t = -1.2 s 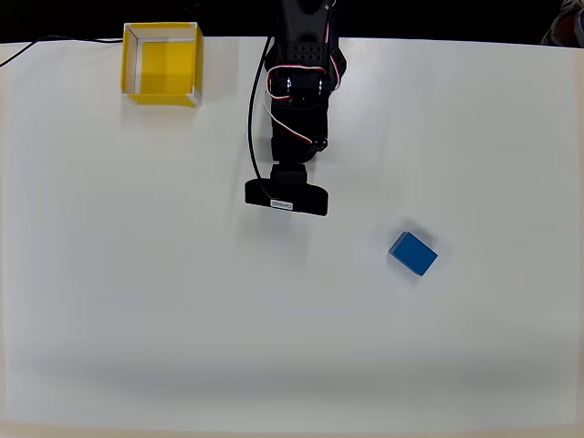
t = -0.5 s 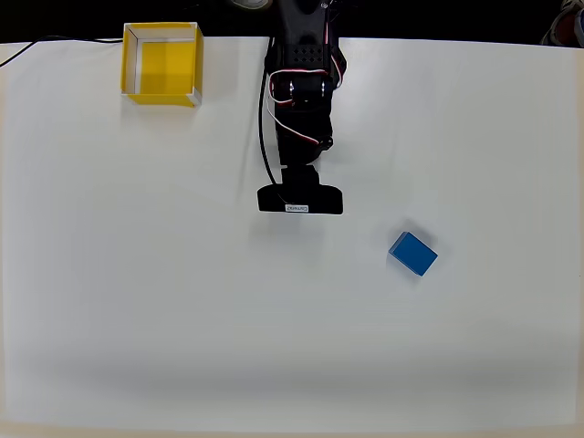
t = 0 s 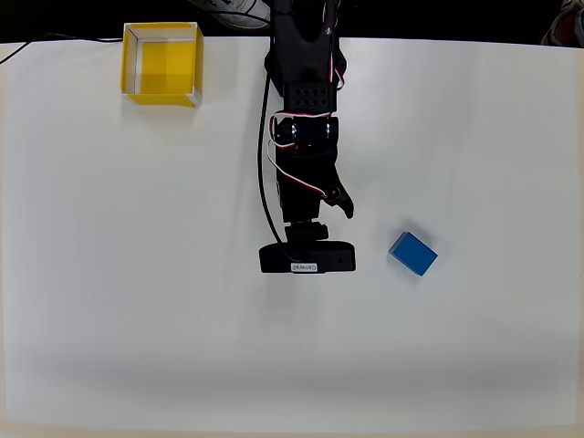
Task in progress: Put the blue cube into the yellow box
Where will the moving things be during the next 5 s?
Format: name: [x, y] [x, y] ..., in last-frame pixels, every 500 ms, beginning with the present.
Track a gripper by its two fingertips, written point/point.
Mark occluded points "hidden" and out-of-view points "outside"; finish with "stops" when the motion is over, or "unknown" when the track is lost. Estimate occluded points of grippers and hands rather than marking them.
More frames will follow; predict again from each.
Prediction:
blue cube: [412, 254] [412, 254] [412, 254] [412, 254] [411, 254] [407, 256] [357, 286] [210, 268] [167, 210] [156, 145] [145, 81]
gripper: [302, 228]/[344, 223] [360, 273]/[406, 257] [396, 273]/[438, 250] [393, 272]/[432, 251] [397, 268]/[426, 253] [395, 267]/[416, 256] [351, 299]/[376, 293] [184, 274]/[209, 286] [76, 155]/[90, 179] [95, 74]/[100, 100] [131, 56]/[131, 81]

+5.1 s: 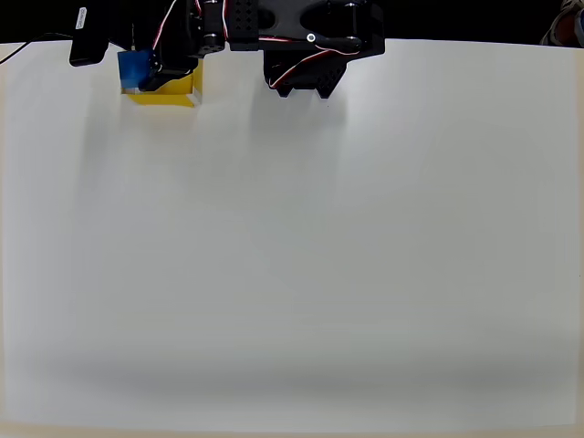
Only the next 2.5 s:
blue cube: [143, 68] [150, 64] [157, 60] [161, 64] [164, 69] [167, 75]
gripper: [139, 58]/[139, 83] [159, 65]/[159, 88] [159, 49]/[156, 72] [173, 56]/[168, 80] [165, 46]/[164, 78] [202, 126]/[205, 129]

